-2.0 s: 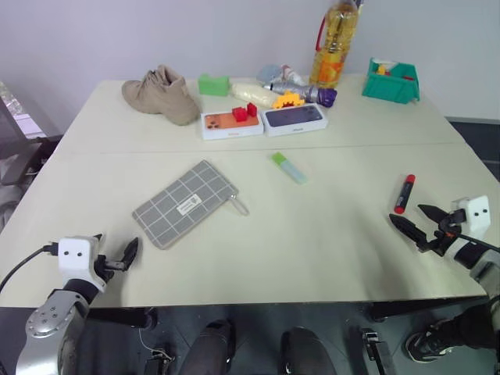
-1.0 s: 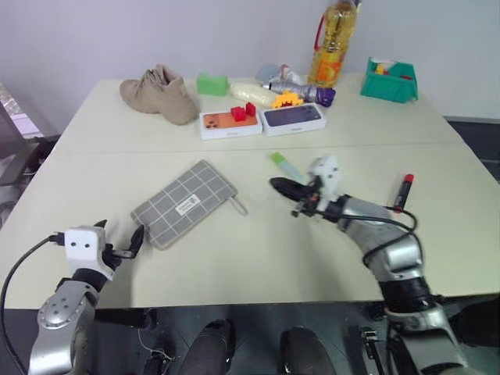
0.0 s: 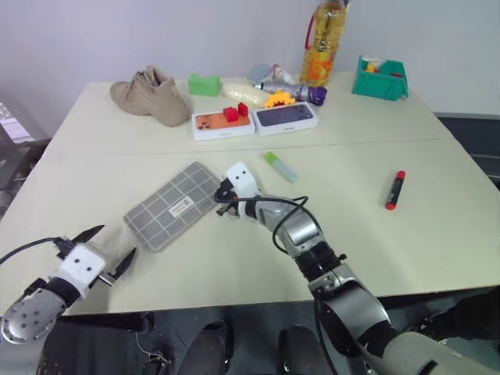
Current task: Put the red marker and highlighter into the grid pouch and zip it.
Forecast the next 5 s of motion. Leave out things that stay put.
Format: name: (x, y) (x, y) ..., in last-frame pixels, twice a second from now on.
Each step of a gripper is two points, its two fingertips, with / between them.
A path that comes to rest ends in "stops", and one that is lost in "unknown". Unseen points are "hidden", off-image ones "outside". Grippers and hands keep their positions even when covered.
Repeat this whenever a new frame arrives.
grey grid pouch: (178, 206) (178, 206) (182, 200) (202, 189) (217, 186) (232, 182) (239, 179) (216, 177) (216, 178) (221, 170) (225, 170)
green highlighter: (281, 167) (281, 167) (281, 167) (278, 167) (279, 167) (281, 167) (281, 167) (281, 167) (281, 167) (294, 152) (285, 160)
left gripper: (105, 225)/(136, 248) (153, 210)/(157, 247) (173, 216)/(172, 225) (197, 200)/(199, 206) (210, 195)/(213, 200) (223, 190)/(226, 195) (229, 185)/(232, 190) (209, 187)/(212, 192) (208, 187)/(212, 191) (206, 181)/(211, 186) (210, 182)/(215, 186)
right gripper: (216, 193)/(220, 188) (216, 195)/(221, 190) (225, 193)/(234, 184) (255, 180)/(275, 164) (244, 191)/(257, 180) (233, 202)/(240, 196) (232, 205)/(236, 199) (265, 181)/(279, 160) (280, 180)/(290, 170) (298, 165)/(307, 156) (291, 174)/(300, 164)

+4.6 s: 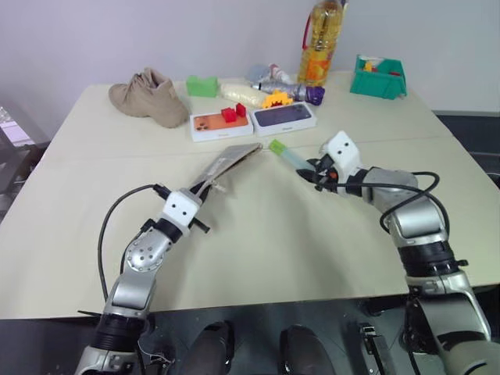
grey grid pouch: (224, 168) (225, 170) (227, 173) (227, 173) (236, 178) (253, 194) (257, 198) (263, 188) (273, 181) (263, 178) (253, 176)
green highlighter: (291, 157) (284, 161) (277, 166) (278, 168) (277, 178) (277, 202) (282, 203) (285, 190) (293, 182) (280, 178) (269, 176)
red and black marker: hidden hidden (396, 191) (396, 191) (396, 191) hidden hidden (403, 194) (400, 190) (369, 176) (303, 183)
left gripper: (207, 180)/(212, 184) (211, 182)/(215, 187) (214, 184)/(219, 189) (214, 184)/(219, 189) (224, 192)/(227, 198) (245, 213)/(245, 220) (248, 215)/(248, 222) (250, 201)/(252, 208) (258, 192)/(260, 199) (247, 189)/(249, 195) (238, 186)/(240, 193)
right gripper: (296, 171)/(305, 161) (290, 175)/(299, 164) (284, 179)/(293, 168) (284, 182)/(294, 171) (284, 191)/(292, 179) (285, 211)/(287, 196) (302, 210)/(308, 190) (345, 198)/(365, 180) (382, 196)/(407, 193) (372, 184)/(378, 180) (316, 192)/(319, 185)

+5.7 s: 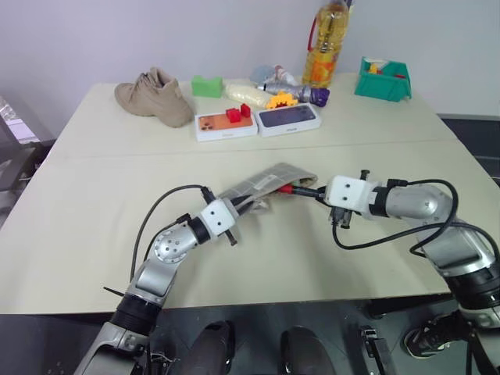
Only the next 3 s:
grey grid pouch: (266, 184) (273, 190) (283, 175) (292, 160) (292, 160) (286, 165) (275, 185)
green highlighter: (286, 184) (298, 188) (301, 170) (304, 152) hidden hidden hidden
red and black marker: (302, 191) (298, 198) (302, 174) (308, 150) hidden hidden hidden
left gripper: (252, 195)/(254, 202) (264, 203)/(265, 209) (269, 186)/(272, 191) (270, 168)/(274, 172) (269, 170)/(273, 173) (259, 173)/(265, 177) (249, 192)/(255, 202)
right gripper: (315, 198)/(317, 190) (305, 206)/(308, 181) (294, 199)/(305, 171) (286, 186)/(298, 169) (282, 176)/(285, 173) (333, 138)/(336, 135) (331, 177)/(342, 166)

